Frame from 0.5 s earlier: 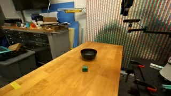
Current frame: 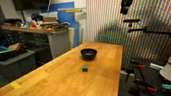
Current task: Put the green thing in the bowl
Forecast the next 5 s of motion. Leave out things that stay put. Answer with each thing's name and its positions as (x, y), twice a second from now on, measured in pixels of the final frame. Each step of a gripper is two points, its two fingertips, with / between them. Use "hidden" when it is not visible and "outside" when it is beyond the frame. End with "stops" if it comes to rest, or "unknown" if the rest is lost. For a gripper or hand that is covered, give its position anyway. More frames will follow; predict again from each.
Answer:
gripper: (121, 13)/(124, 14) (121, 14)/(124, 16) (112, 21)/(116, 23) (104, 34)/(109, 38) (98, 47)/(103, 54) (93, 55)/(98, 63) (91, 59)/(93, 67) (88, 62)/(88, 69) (87, 63)/(86, 70) (86, 66)/(85, 71) (83, 66)/(83, 69)

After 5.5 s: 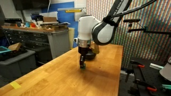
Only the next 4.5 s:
green block: (83, 66) (81, 57) (81, 48) (86, 46) (90, 48) (90, 52) (89, 54) stops
gripper: (83, 64)/(82, 68) (81, 56)/(80, 59) (81, 47)/(80, 49) (86, 44)/(85, 46) (91, 47)/(89, 48) (90, 51)/(88, 53) (91, 51)/(87, 54) (91, 48)/(85, 51) (91, 46)/(85, 49) (89, 42)/(83, 46)

